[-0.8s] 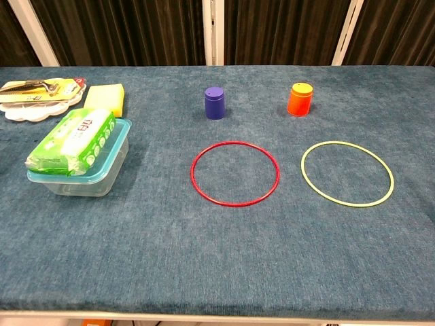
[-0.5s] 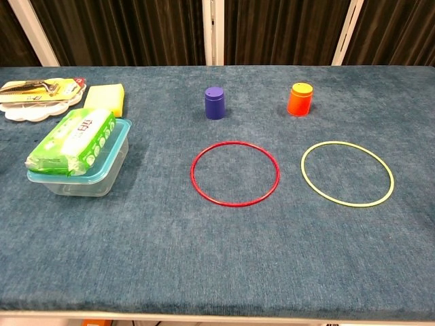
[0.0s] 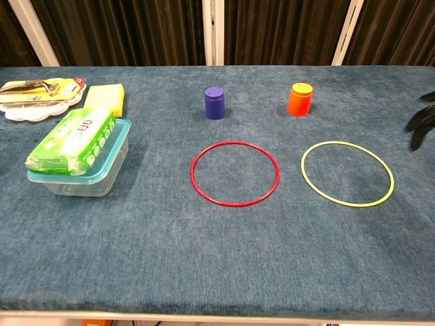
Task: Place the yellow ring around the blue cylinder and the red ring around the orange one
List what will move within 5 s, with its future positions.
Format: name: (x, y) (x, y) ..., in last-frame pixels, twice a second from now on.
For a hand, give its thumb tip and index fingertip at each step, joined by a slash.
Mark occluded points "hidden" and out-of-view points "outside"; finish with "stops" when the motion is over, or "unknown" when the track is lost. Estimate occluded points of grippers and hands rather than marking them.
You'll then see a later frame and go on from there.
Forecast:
yellow ring: (347, 174) (347, 174) (362, 162) (371, 144) (344, 95) (267, 62) (225, 76) (221, 96) (221, 106) (222, 110) (222, 111)
right robot hand: (434, 170)/(413, 149) (396, 194)/(377, 177) (392, 195)/(381, 185) (386, 188)/(382, 185) (360, 147)/(355, 142) (288, 109)/(283, 104) (247, 117)/(240, 107) (248, 130)/(238, 112) (262, 128)/(248, 107) (280, 152)/(259, 131) (283, 192)/(263, 180)

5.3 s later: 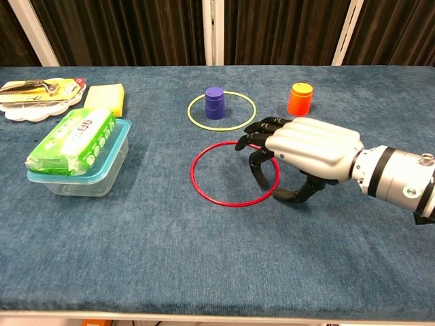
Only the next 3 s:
red ring: (235, 174) (224, 175) (242, 133) (299, 64) (312, 76) (302, 115) (303, 119)
right robot hand: (273, 194)/(265, 188) (267, 194)/(262, 191) (281, 166)/(277, 162) (330, 101)/(325, 97) (340, 100)/(335, 92) (353, 105)/(343, 80) (406, 72)/(401, 38)

